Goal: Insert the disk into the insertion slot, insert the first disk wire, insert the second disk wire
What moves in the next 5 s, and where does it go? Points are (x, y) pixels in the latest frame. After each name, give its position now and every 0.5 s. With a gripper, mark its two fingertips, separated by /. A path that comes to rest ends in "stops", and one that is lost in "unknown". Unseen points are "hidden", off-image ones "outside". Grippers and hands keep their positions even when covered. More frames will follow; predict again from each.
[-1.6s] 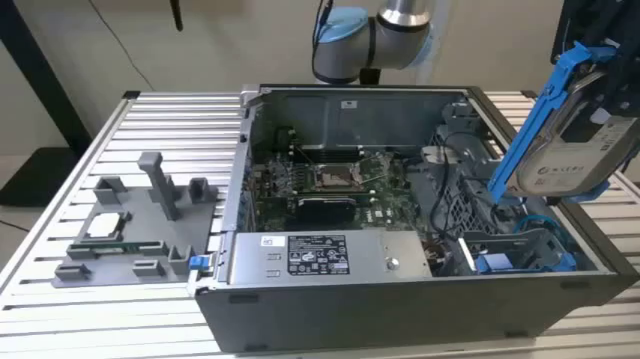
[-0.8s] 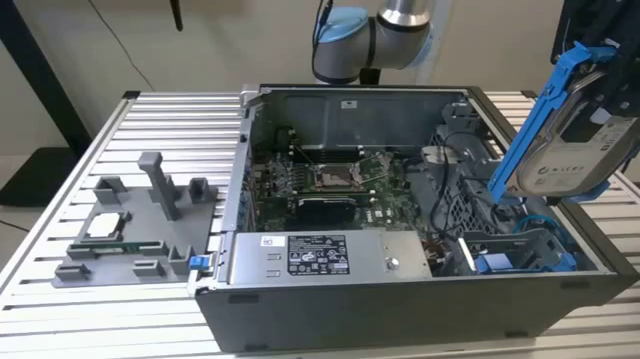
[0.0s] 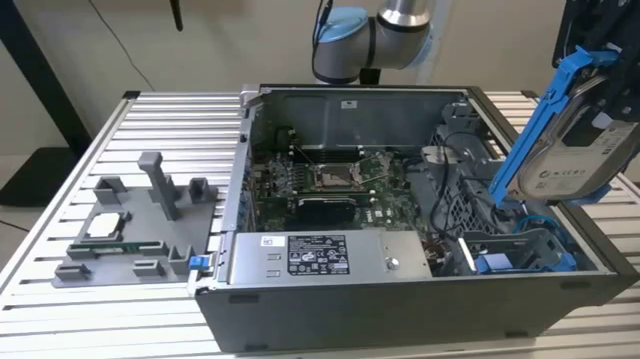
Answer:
hard disk in blue caddy: (575, 139) (573, 147) (570, 157) (564, 165) (558, 172) (551, 179) (546, 185) (541, 191) (538, 195) (536, 198) (533, 202)
gripper: (566, 133)/(566, 133) (568, 145)/(568, 145) (562, 153)/(562, 153) (556, 160)/(556, 160) (551, 167)/(551, 167) (546, 173)/(546, 173) (541, 179)/(541, 179) (537, 184)/(537, 184) (536, 189)/(536, 189) (534, 192)/(534, 192) (530, 194)/(530, 194)

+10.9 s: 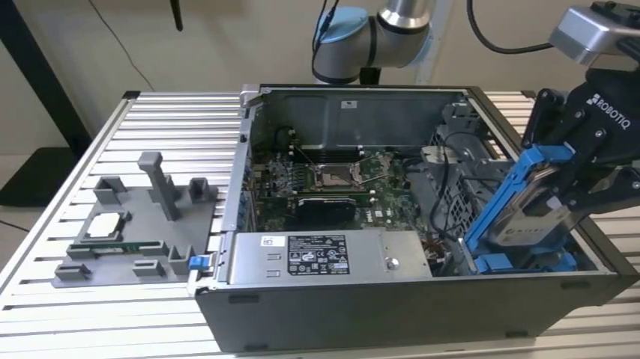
hard disk in blue caddy: (532, 208) (528, 211) (525, 213) (523, 214) (514, 237) (508, 250) stops
gripper: (527, 202)/(527, 202) (522, 204)/(522, 204) (517, 207)/(517, 207) (516, 207)/(516, 207) (505, 171)/(547, 233) (505, 171)/(547, 233) (508, 171)/(551, 232) (511, 167)/(554, 228) (508, 161)/(550, 221) (503, 154)/(543, 210) (503, 151)/(543, 206)

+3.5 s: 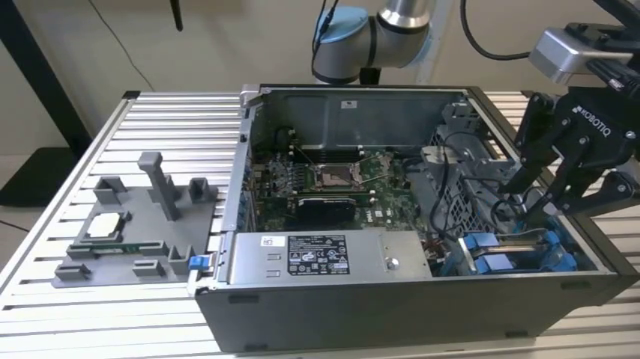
gripper: (511, 167)/(554, 228) (508, 161)/(550, 221) (503, 154)/(543, 210) (503, 151)/(543, 206) (504, 153)/(543, 207) (501, 153)/(539, 208) stops

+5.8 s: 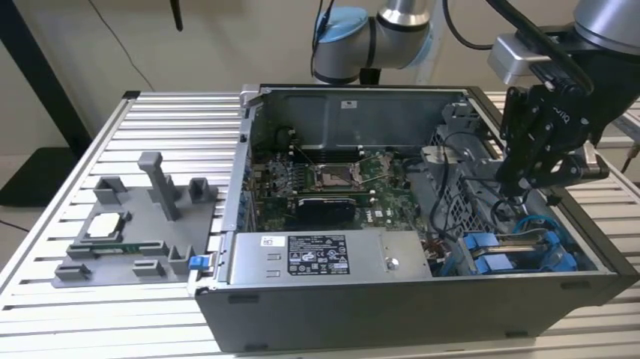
gripper: (497, 151)/(532, 206) (496, 149)/(531, 205) (497, 148)/(531, 204) (499, 151)/(534, 208) (509, 182)/(509, 182) (508, 181)/(508, 181) (508, 181)/(508, 181) (511, 185)/(511, 185) (512, 190)/(512, 190) (516, 193)/(516, 193) (523, 196)/(523, 196)

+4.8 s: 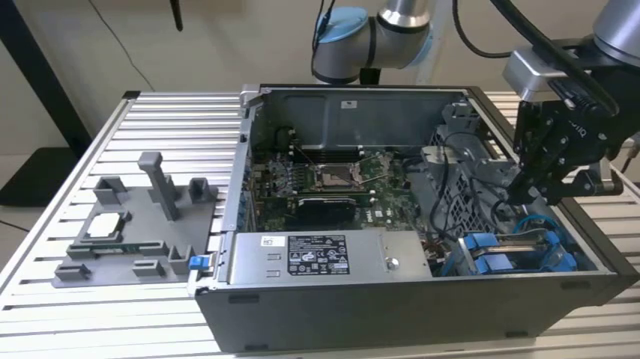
black disk wire: (492, 186) (495, 188) (498, 189) (500, 190) (502, 193) (504, 194) stops
gripper: (520, 195)/(520, 195) (527, 198)/(527, 198) (531, 203)/(531, 203) (533, 208)/(533, 208) (536, 213)/(536, 213) (535, 216)/(535, 216) (537, 220)/(537, 220) (535, 224)/(535, 224) (539, 225)/(539, 225) (539, 223)/(539, 223) (535, 221)/(535, 221)

